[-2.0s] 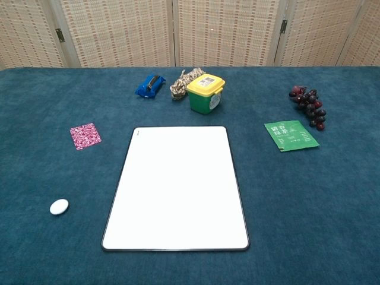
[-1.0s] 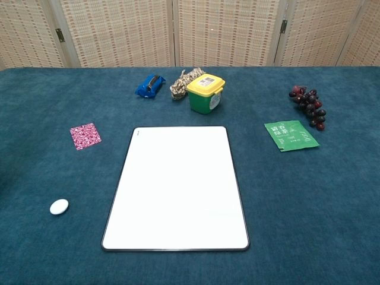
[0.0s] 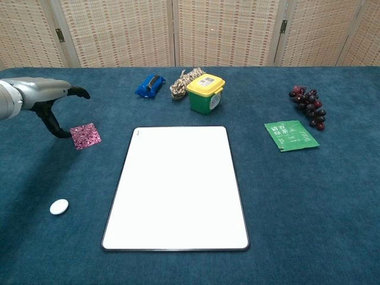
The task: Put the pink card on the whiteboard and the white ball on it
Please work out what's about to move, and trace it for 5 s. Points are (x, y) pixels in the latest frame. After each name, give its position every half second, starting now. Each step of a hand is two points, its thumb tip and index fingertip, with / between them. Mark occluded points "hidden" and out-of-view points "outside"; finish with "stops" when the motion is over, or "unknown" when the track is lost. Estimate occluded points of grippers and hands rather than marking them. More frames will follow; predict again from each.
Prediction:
pink patterned card: (85, 136) (85, 136) (85, 136) (85, 135) (86, 135) (87, 135) (88, 134) (105, 126) (153, 135) (157, 154) (157, 154)
five-fingered robot hand: (71, 135)/(89, 97) (75, 145)/(90, 111) (75, 149)/(87, 118) (78, 151)/(89, 123) (82, 150)/(92, 123) (84, 149)/(92, 123) (85, 147)/(94, 122) (100, 140)/(113, 114) (143, 152)/(164, 121) (140, 159)/(164, 121) (109, 154)/(133, 126)

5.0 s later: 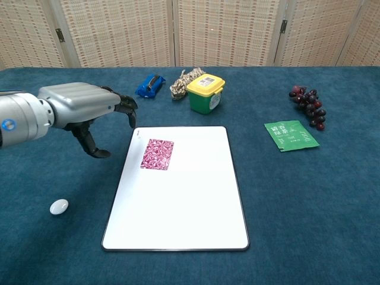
white round magnet: (59, 207) (59, 207) (59, 207) (59, 207) (59, 207) (60, 205) (84, 174) (128, 144) (154, 143) (163, 148) (163, 152)
five-fingered robot hand: (109, 154)/(133, 126) (70, 175)/(98, 147) (47, 210)/(75, 183) (50, 219)/(72, 195) (52, 217)/(68, 198) (53, 213)/(69, 199) (78, 181)/(92, 168) (123, 150)/(135, 138) (150, 147)/(160, 137) (143, 140)/(151, 124) (103, 118)/(110, 88)

